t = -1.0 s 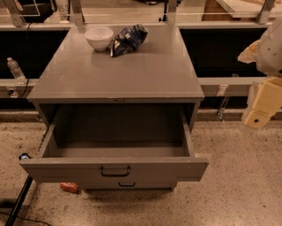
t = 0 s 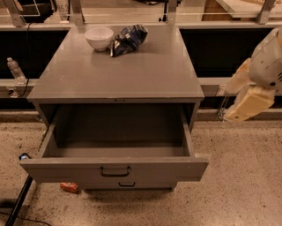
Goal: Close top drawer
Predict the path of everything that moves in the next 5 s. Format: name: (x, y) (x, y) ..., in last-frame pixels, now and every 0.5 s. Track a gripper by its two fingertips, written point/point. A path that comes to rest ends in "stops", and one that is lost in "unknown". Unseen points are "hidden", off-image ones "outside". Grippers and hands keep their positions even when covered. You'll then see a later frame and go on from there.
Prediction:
robot gripper with tan fingers: (226, 90)/(225, 117) (203, 123)/(203, 129) (182, 139)/(183, 143) (181, 144)/(182, 148) (176, 154)/(177, 157) (171, 165)/(171, 168) (169, 170)/(170, 173) (167, 173)/(168, 177) (165, 178)/(166, 182) (162, 178)/(162, 182) (160, 171)/(161, 176)

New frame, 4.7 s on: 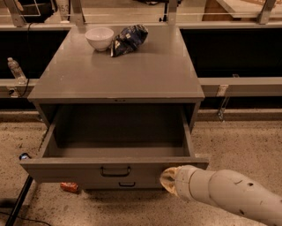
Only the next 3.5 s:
gray drawer with black handle: (117, 142) (117, 138) (118, 133) (118, 128) (119, 124) (119, 121) (119, 119) (119, 118)
robot gripper with tan fingers: (161, 176)/(161, 181) (160, 169)/(160, 173) (162, 161)/(161, 165) (164, 152)/(163, 157) (165, 146)/(164, 150) (164, 140)/(163, 144) (162, 140)/(161, 145) (160, 143)/(160, 147)

